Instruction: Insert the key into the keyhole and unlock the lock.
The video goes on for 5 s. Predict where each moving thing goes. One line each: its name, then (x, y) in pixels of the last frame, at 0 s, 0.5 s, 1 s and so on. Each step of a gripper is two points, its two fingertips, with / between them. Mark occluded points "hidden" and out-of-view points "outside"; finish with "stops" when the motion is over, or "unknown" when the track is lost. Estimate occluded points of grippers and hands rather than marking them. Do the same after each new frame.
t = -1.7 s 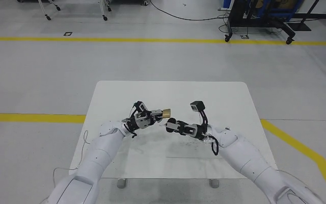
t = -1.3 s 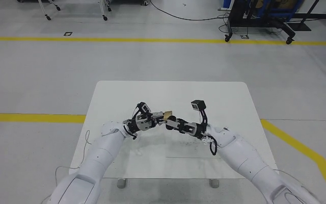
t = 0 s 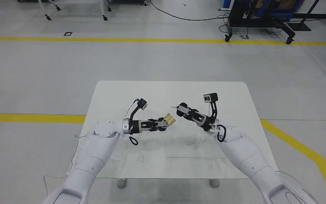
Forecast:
brass padlock: (169, 121) (172, 125) (167, 127) (168, 128) (167, 128) (166, 127) (165, 111) (167, 111) (165, 108) (164, 105) (161, 102)
small silver key: (176, 108) (169, 108) (168, 113) (167, 115) (168, 116) (170, 117) (178, 113) (176, 115) (173, 114) (170, 113) (169, 110)
robot's left gripper: (167, 123)/(168, 123) (171, 128)/(171, 128) (167, 124)/(167, 124) (167, 125)/(167, 125) (167, 118)/(167, 118) (169, 122)/(169, 122) (168, 106)/(168, 106) (170, 107)/(170, 107) (166, 100)/(166, 100) stops
robot's right gripper: (177, 107)/(177, 107) (171, 107)/(171, 107) (170, 112)/(170, 112) (168, 116)/(168, 116) (169, 118)/(169, 118) (171, 117)/(171, 117) (180, 112)/(180, 112) (178, 115)/(178, 115) (168, 116)/(168, 117) (170, 112)/(170, 112) (171, 111)/(171, 111)

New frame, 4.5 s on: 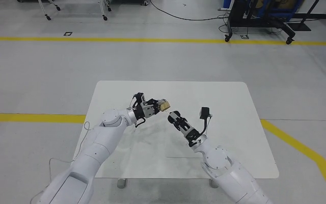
brass padlock: (164, 105) (161, 102) (159, 99) (159, 98) (159, 98) stops
small silver key: (170, 113) (169, 110) (168, 107) (168, 106) stops
robot's left gripper: (167, 100)/(167, 100) (166, 100)/(166, 99) (161, 93)/(161, 93) stops
robot's right gripper: (170, 112)/(170, 112) (171, 111)/(171, 111) (170, 105)/(170, 105) (166, 108)/(166, 108) (169, 106)/(170, 106) (167, 106)/(168, 106) stops

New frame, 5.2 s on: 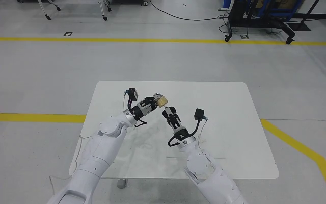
brass padlock: (161, 100) (161, 100) (161, 100) (161, 103) (161, 106) (161, 109) (161, 103) (161, 104) (163, 105) stops
robot's left gripper: (162, 94)/(162, 94) (164, 96)/(164, 96) (162, 95)/(162, 95) (162, 100)/(162, 100) (167, 105)/(167, 104) (168, 105)/(168, 104) (165, 98)/(165, 97) (166, 98)/(165, 98) (167, 99)/(167, 99) (167, 100)/(167, 100) (170, 102)/(170, 102)
robot's right gripper: (166, 107)/(166, 107) (167, 106)/(167, 106) (166, 104)/(169, 113) (180, 103)/(172, 112) (164, 108)/(163, 112) (164, 106)/(165, 110) (177, 103)/(165, 118) (169, 106)/(162, 116) (164, 109)/(161, 114) (164, 111)/(164, 111) (166, 108)/(166, 108)

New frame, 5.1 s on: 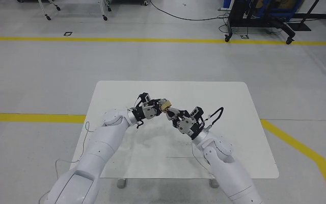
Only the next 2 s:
brass padlock: (166, 105) (168, 104) (175, 119) (183, 131) (188, 135)
small silver key: (168, 110) (171, 109) (174, 124) (182, 136) (193, 140)
robot's left gripper: (170, 102)/(170, 101) (168, 99)/(168, 99) (174, 106)/(174, 106) (188, 132)/(188, 132) (180, 129)/(191, 126)
robot's right gripper: (168, 107)/(168, 107) (172, 108)/(171, 109) (209, 93)/(187, 113) (245, 88)/(216, 105) (245, 88)/(216, 105)

